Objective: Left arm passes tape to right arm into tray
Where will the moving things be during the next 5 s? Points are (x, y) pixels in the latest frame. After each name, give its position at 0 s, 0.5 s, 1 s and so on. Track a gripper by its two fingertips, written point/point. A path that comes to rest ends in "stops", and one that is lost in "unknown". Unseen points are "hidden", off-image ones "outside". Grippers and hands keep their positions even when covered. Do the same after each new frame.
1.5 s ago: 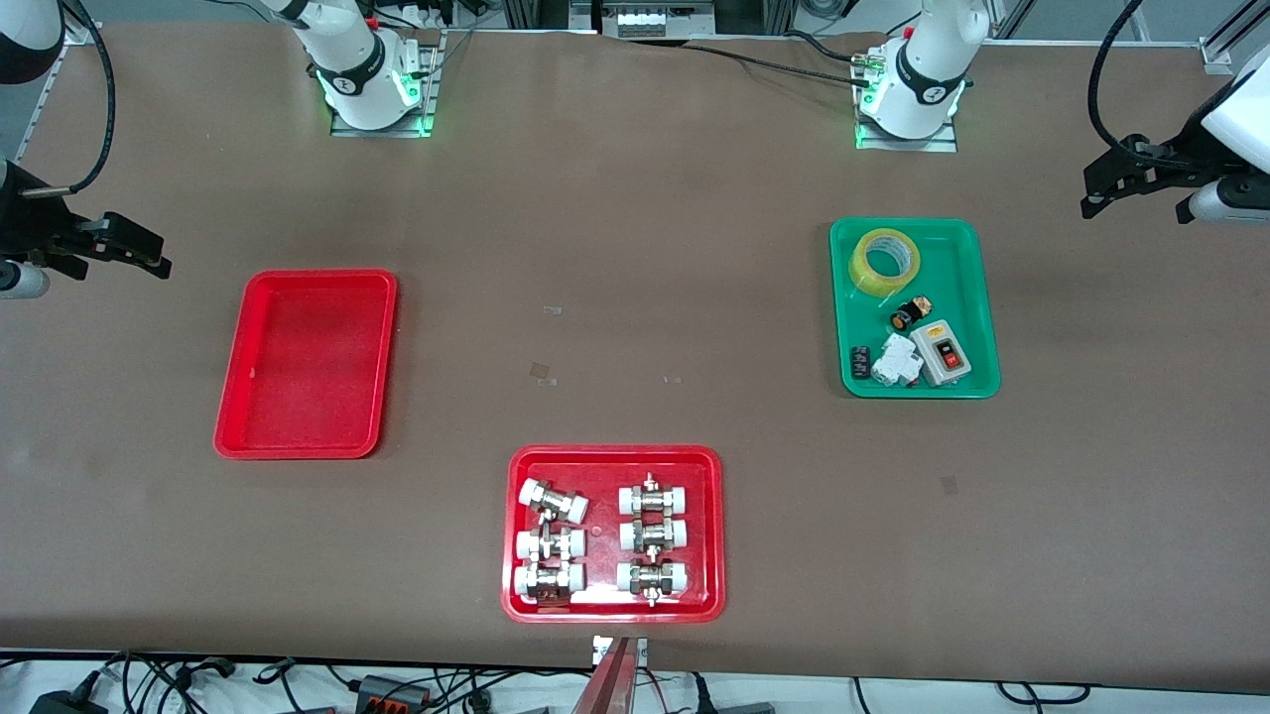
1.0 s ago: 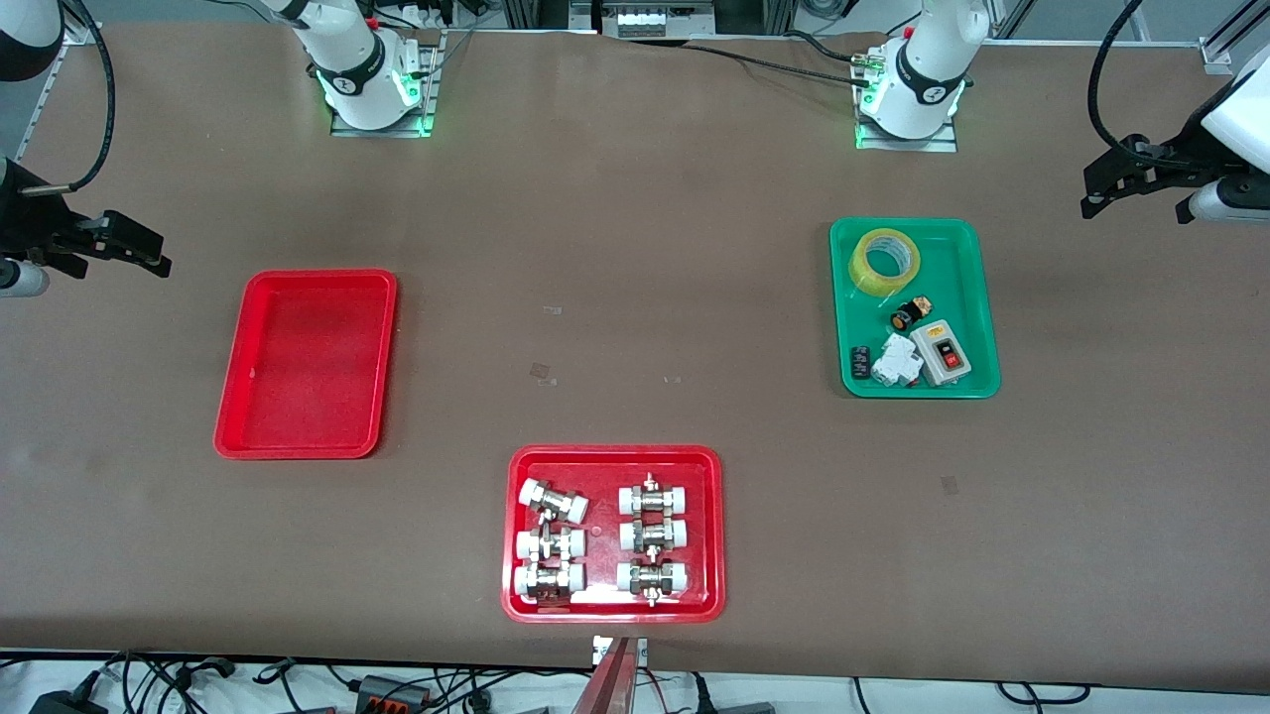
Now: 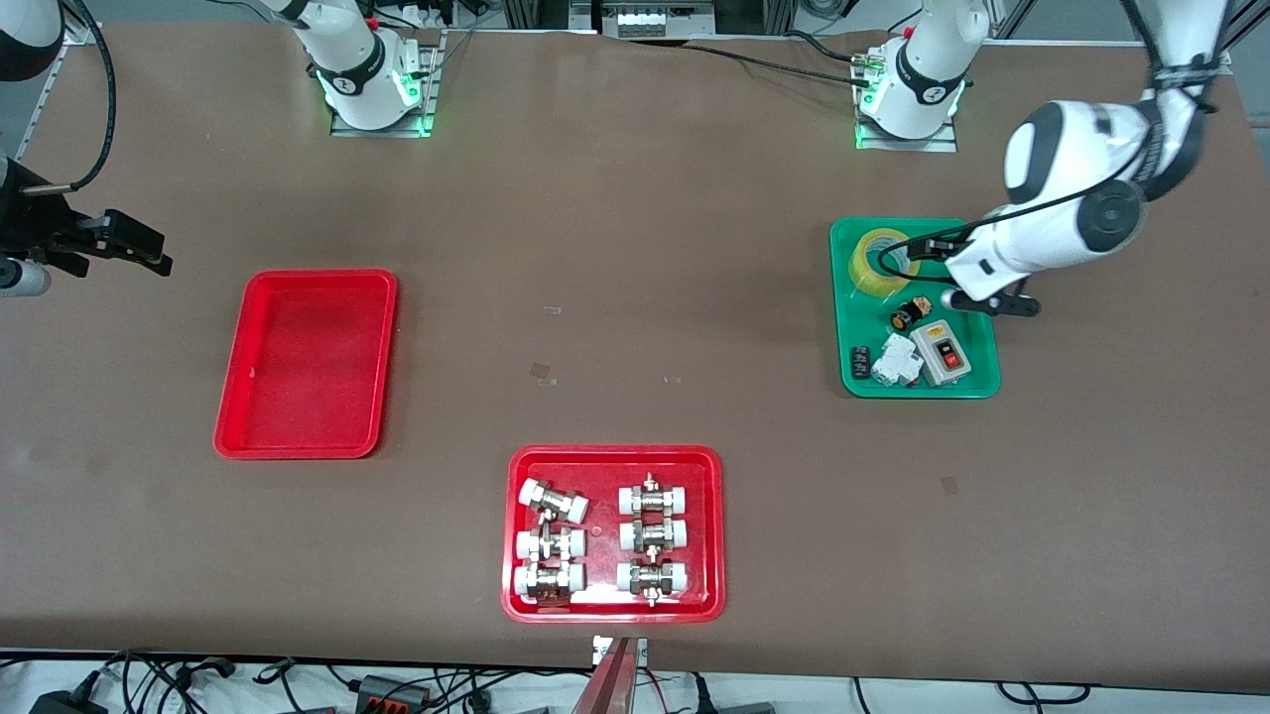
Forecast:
yellow tape roll: (885, 262) (885, 262) (885, 262) (885, 261) (894, 262) (823, 235) (658, 170) (623, 180) (619, 182) (622, 181) (630, 179)
robot's left gripper: (915, 256)/(969, 262) (893, 247)/(941, 251) (893, 254)/(933, 256) (904, 258)/(915, 258) (919, 267)/(931, 268) (870, 249)/(881, 252) (685, 172)/(698, 175) (646, 180)/(658, 182) stops
robot's right gripper: (87, 270)/(164, 269) (87, 270)/(164, 269) (88, 270)/(164, 269) (88, 270)/(164, 269) (88, 270)/(164, 269) (123, 279)/(197, 275) (174, 291)/(244, 283) (261, 289)/(316, 277) (425, 241)/(476, 212) (520, 224)/(570, 201) (560, 209)/(611, 185)

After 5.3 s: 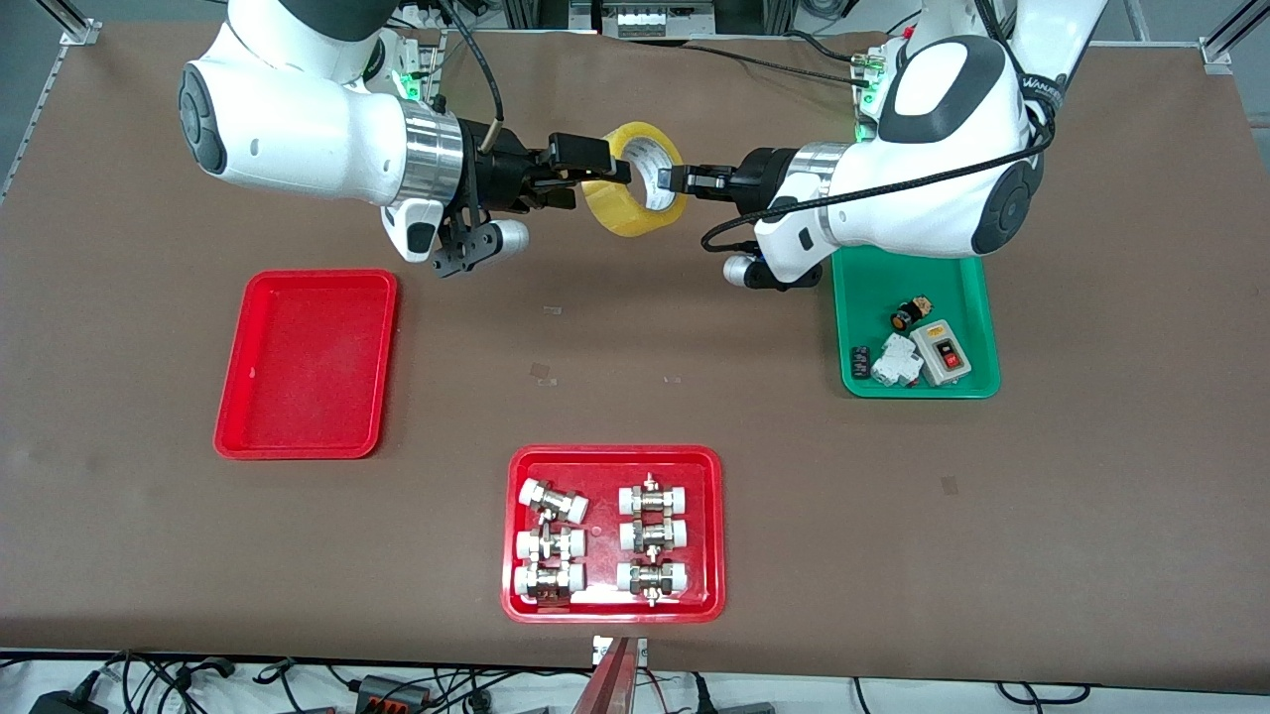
yellow tape roll: (635, 178) (635, 178) (635, 178) (635, 178) (637, 187) (530, 276) (391, 353) (323, 362) stops
robot's left gripper: (659, 179)/(672, 181) (660, 179)/(672, 180) (660, 179)/(672, 180) (660, 179)/(672, 180) (673, 175)/(712, 179) (821, 188)/(881, 189) (945, 200)/(1019, 215) (1031, 198)/(1109, 219) (1101, 221)/(1188, 243) (1090, 196)/(1182, 206) (1096, 203)/(1188, 217)
robot's right gripper: (576, 199)/(628, 174) (578, 197)/(629, 173) (584, 196)/(629, 176) (597, 192)/(627, 178) (598, 198)/(627, 186) (540, 274)/(566, 269) (342, 361)/(355, 369) (286, 369)/(294, 371) (293, 365)/(299, 364) (298, 364)/(304, 362) (281, 366)/(296, 360)

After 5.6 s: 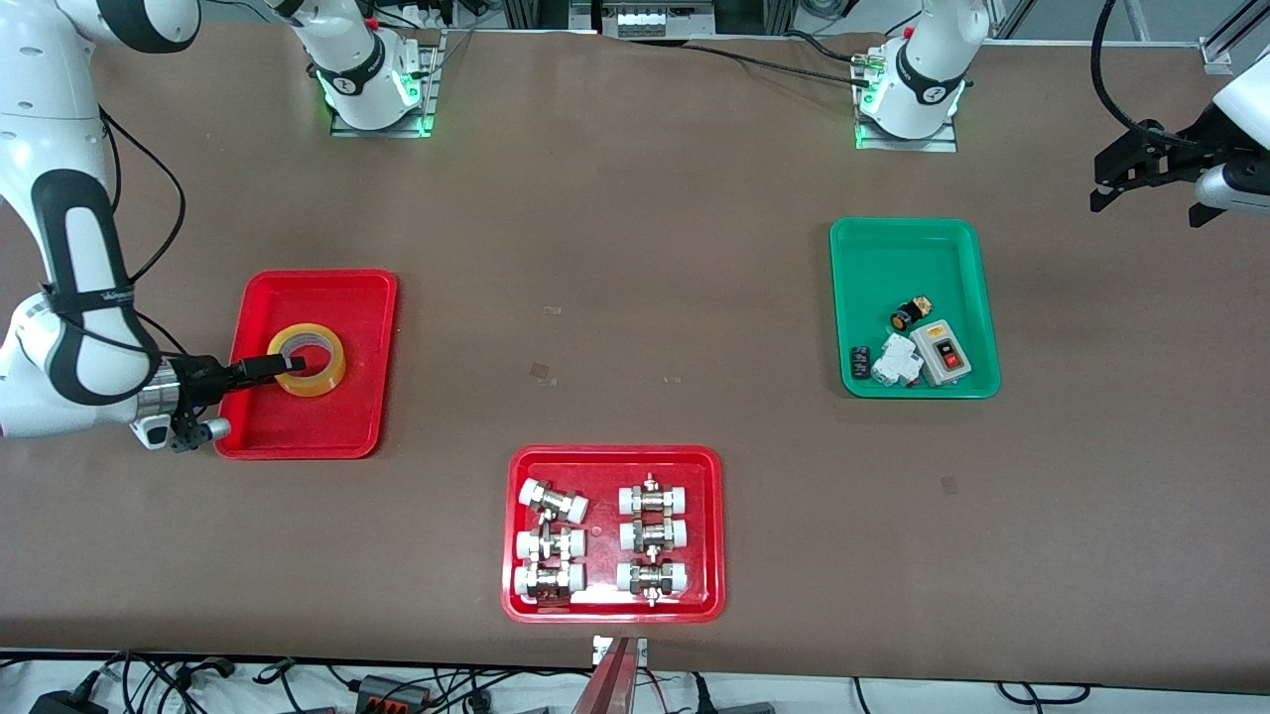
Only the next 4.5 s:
robot's right gripper: (274, 375)/(301, 363) (214, 364)/(261, 359) (120, 340)/(191, 337) (66, 314)/(145, 314) (63, 337)/(146, 337) (71, 323)/(150, 324) (81, 277)/(159, 277) stops

